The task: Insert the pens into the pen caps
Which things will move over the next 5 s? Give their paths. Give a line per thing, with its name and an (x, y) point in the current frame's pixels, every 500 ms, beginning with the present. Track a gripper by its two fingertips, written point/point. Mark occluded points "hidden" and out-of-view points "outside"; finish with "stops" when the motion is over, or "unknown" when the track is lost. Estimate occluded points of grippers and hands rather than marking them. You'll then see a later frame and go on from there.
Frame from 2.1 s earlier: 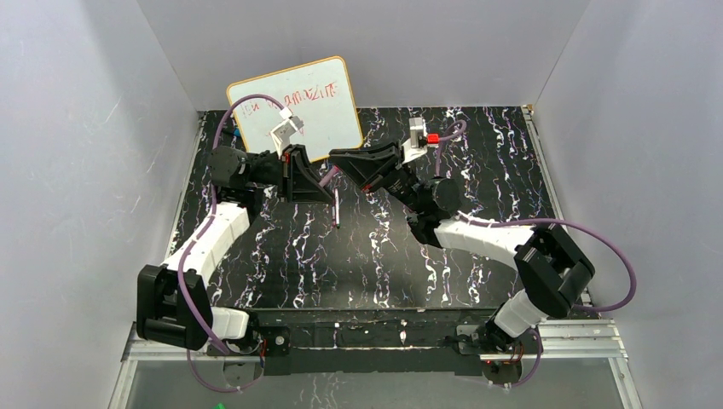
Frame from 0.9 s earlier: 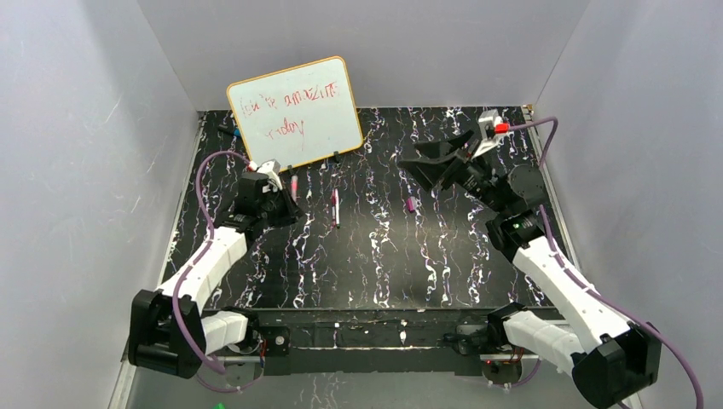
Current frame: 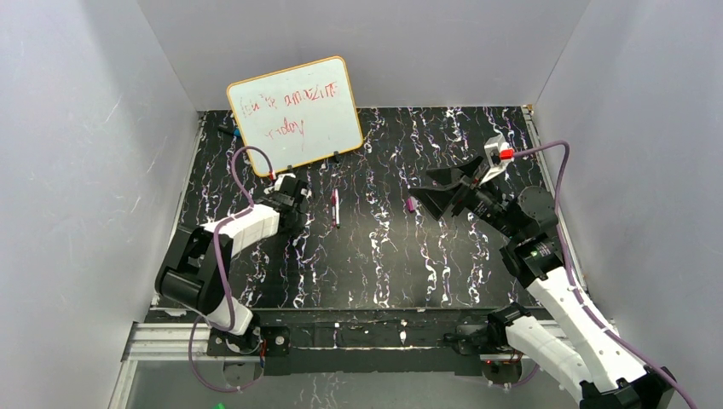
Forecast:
red pen: (333, 208) (333, 208) (333, 208) (333, 208) (333, 208) (333, 214) (332, 213) (329, 212) (328, 211) (331, 193) (341, 184)
white pen: (338, 208) (338, 208) (338, 208) (338, 208) (338, 208) (343, 209) (367, 194) (382, 183) (393, 175) (402, 168) hidden
robot's left gripper: (288, 229)/(291, 229) (287, 222)/(298, 220) (299, 202)/(309, 202) (296, 213)/(306, 212) (317, 208)/(328, 208) (327, 214)/(337, 215) (326, 214)/(330, 214) (329, 212)/(331, 212) (326, 208)/(328, 209) (325, 199)/(326, 199) (324, 188)/(326, 188)
robot's right gripper: (411, 186)/(426, 170) (409, 188)/(424, 173) (392, 178)/(406, 172) (353, 185)/(370, 180) (360, 191)/(378, 187) (366, 194)/(385, 189) (375, 190)/(395, 185) (380, 172)/(398, 170) (384, 163)/(401, 160) (386, 171)/(403, 167) (390, 174)/(407, 170)

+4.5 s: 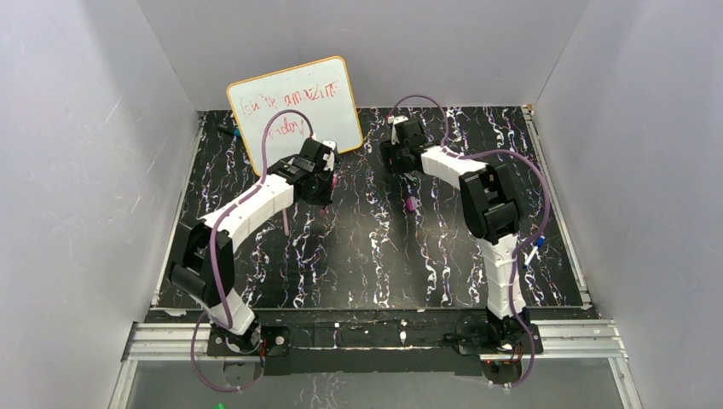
red pen: (331, 192) (341, 183) (352, 174) (360, 170) (364, 174) (364, 176) (361, 175) (358, 174) (356, 171) (351, 173) (345, 176)
robot's left gripper: (325, 201)/(327, 202) (323, 189)/(325, 190) (328, 191)/(329, 191) (352, 182)/(353, 183) (358, 177)/(359, 178) (362, 183)/(363, 184) (362, 186)/(363, 187) (363, 187)/(368, 194) (365, 193)/(369, 201) (366, 196)/(367, 197) (361, 196)/(362, 198)
robot's right gripper: (386, 171)/(403, 167) (387, 173)/(404, 169) (385, 128)/(404, 124) (365, 172)/(378, 163) (357, 182)/(365, 166) (354, 180)/(362, 163) (354, 170)/(357, 162) (352, 165)/(352, 165) (349, 163)/(349, 163) (345, 167)/(345, 167) (367, 161)/(386, 153)

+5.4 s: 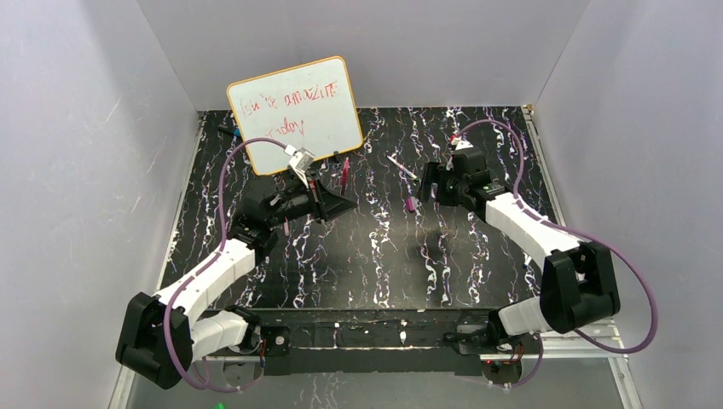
red pen: (345, 177) (350, 176) (343, 177) (328, 182) stops
robot's left gripper: (355, 201)/(356, 202) (354, 196)/(355, 197) (346, 198)/(348, 199) (327, 202)/(329, 203) stops
robot's right gripper: (418, 194)/(445, 197) (414, 197)/(441, 198) (416, 201)/(442, 202) (416, 202)/(441, 202) (415, 194)/(437, 194) (414, 200)/(433, 199) (415, 201)/(433, 199) (408, 198)/(424, 196) stops

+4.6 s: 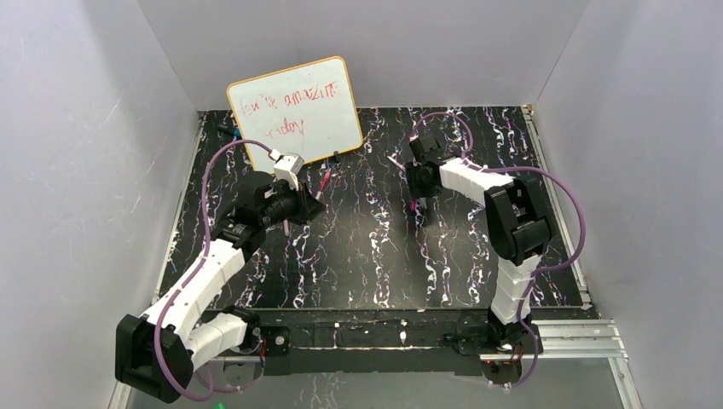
robot's right gripper: (414, 197)/(426, 196) (420, 194)/(432, 194) (422, 194)/(432, 194) (423, 200)/(433, 199) (423, 198)/(432, 198) (424, 197)/(431, 197) (424, 197)/(430, 196) (423, 198)/(429, 197) (424, 198)/(427, 198) (424, 199)/(426, 198) (411, 167)/(414, 167)

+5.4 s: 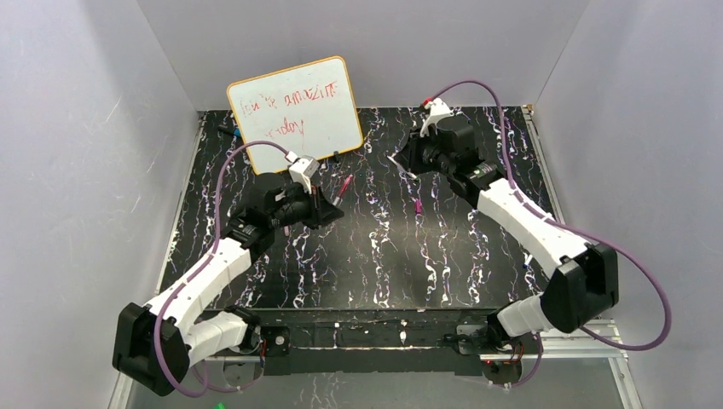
red pen: (341, 192) (349, 188) (363, 189) stops
clear pen cap: hidden (387, 155) (380, 150) (373, 151) (369, 154) (372, 157) (371, 164) stops
robot's left gripper: (342, 212)/(344, 212) (358, 209)/(359, 209) (372, 210)/(373, 211) (377, 213)/(377, 214) stops
robot's right gripper: (396, 156)/(398, 156) (386, 142)/(388, 141) (380, 136)/(382, 135) (370, 141)/(371, 140) (371, 140)/(373, 139) (372, 145)/(373, 144) stops

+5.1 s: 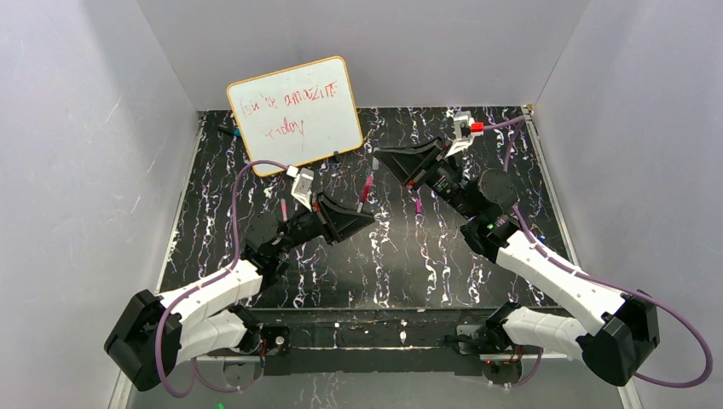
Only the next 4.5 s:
red pen: (365, 193) (365, 193) (365, 192) (364, 190) (366, 192) (370, 200) (374, 207) (374, 209) (374, 207) (377, 203)
clear pen cap: (375, 164) (374, 165) (373, 166) (370, 168) (372, 173) (377, 183) (383, 193) (383, 195) (382, 192) (385, 188)
robot's left gripper: (374, 215)/(375, 217) (374, 215)/(374, 217) (374, 215)/(375, 217) (373, 212)/(373, 214) (375, 206)/(376, 207) (380, 199)/(381, 201) (383, 225)/(383, 227) (380, 229)/(380, 231) (381, 225)/(381, 227) (384, 220)/(385, 222)
robot's right gripper: (376, 150)/(377, 148) (375, 150)/(376, 149) (372, 153)/(373, 152) (370, 155)/(372, 153) (371, 156)/(372, 154) (378, 152)/(381, 150) (366, 169)/(378, 157) (365, 171)/(375, 159) (367, 171)/(370, 167) (371, 165)/(373, 163)

